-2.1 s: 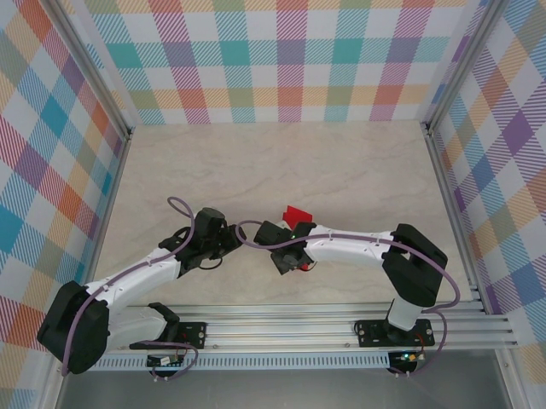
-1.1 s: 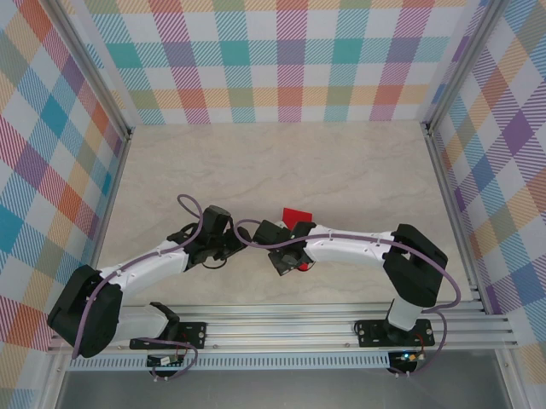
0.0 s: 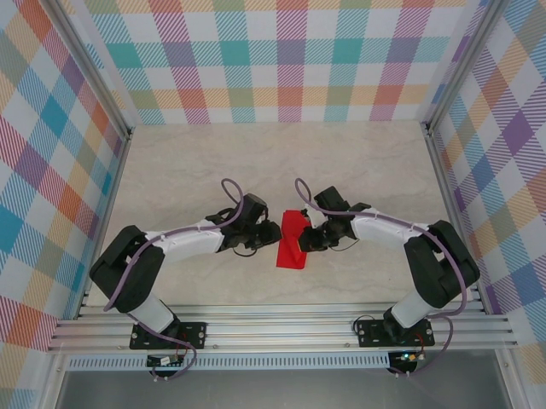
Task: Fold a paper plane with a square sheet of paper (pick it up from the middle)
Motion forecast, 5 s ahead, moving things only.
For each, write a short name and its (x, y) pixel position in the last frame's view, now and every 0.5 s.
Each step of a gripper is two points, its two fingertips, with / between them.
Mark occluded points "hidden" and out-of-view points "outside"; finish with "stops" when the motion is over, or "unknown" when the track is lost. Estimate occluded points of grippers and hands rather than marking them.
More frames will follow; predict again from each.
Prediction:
robot's left gripper: (272, 239)/(279, 236) (282, 242)/(288, 240) (287, 240)/(292, 238) (292, 236)/(297, 233) (287, 237)/(293, 234) (292, 237)/(297, 233) stops

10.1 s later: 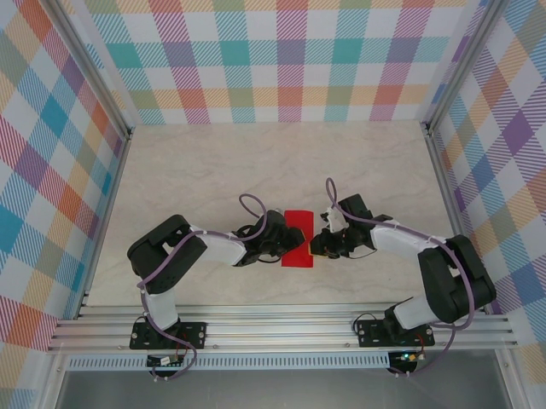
robot's left gripper: (296, 243)/(303, 239) (296, 243)/(303, 239) (297, 243)/(303, 239) (296, 240)/(305, 236) (302, 246)/(310, 242) (298, 244)/(306, 239) (289, 240)/(297, 235) (282, 235)/(291, 229) (279, 229)/(288, 223) (292, 234)/(300, 229) (293, 233)/(299, 229)

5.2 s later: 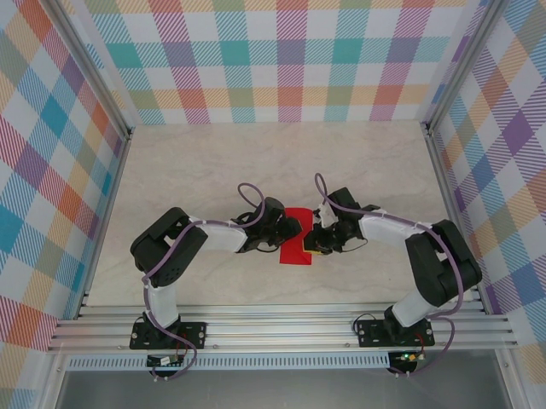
red folded paper: (297, 236) (297, 236) (297, 236) (298, 237) (299, 237) (299, 237) (297, 237) (297, 237) (296, 237) (295, 236) (308, 225)
robot's right gripper: (303, 250)/(306, 251) (296, 252)/(299, 253) (299, 254)/(302, 255) (305, 262)/(309, 263) (313, 267)/(317, 268) (309, 246)/(319, 249) (306, 247)/(316, 251) (305, 247)/(315, 252) (303, 245)/(311, 248) (303, 244)/(308, 246) (306, 245)/(307, 245)

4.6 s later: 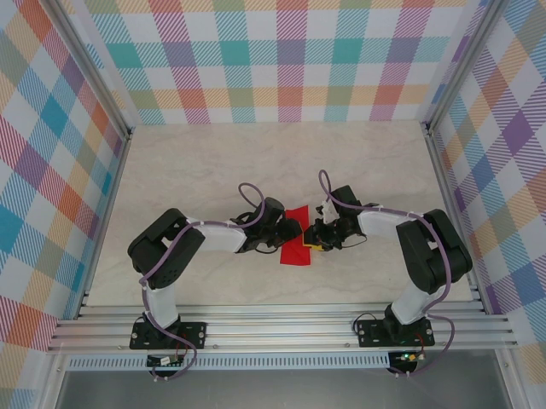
red folded paper: (295, 236) (312, 222) (328, 226) (328, 236) (305, 236) (292, 236) (292, 236) (292, 236) (290, 237) (292, 239) (294, 240)
robot's left gripper: (292, 236)/(300, 231) (284, 226)/(294, 220) (242, 227)/(254, 219) (219, 235)/(232, 225) (218, 238)/(231, 228) (258, 238)/(268, 233) (279, 236)/(286, 233) (279, 241)/(284, 239) (279, 241)/(284, 240) (280, 239)/(293, 237) (289, 252)/(308, 258)
robot's right gripper: (303, 244)/(307, 246) (310, 243)/(310, 243) (345, 227)/(346, 227) (309, 245)/(311, 245) (273, 246)/(282, 244) (311, 237)/(322, 240) (303, 239)/(314, 244) (298, 235)/(308, 240) (297, 231)/(301, 233) (303, 240)/(304, 240) (306, 238)/(307, 239)

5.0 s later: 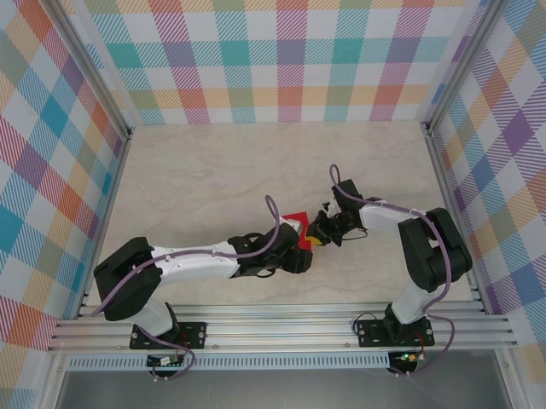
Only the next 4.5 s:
robot's left gripper: (289, 252)/(308, 258) (300, 253)/(319, 265) (299, 254)/(305, 257) (301, 257)/(301, 258) (299, 256)/(299, 256) (297, 255)/(297, 255) (292, 251)/(292, 252) stops
robot's right gripper: (306, 238)/(307, 239) (306, 240)/(307, 241) (306, 240)/(307, 241) (306, 238)/(311, 242) (306, 225)/(308, 227) (299, 235)/(301, 235) stops

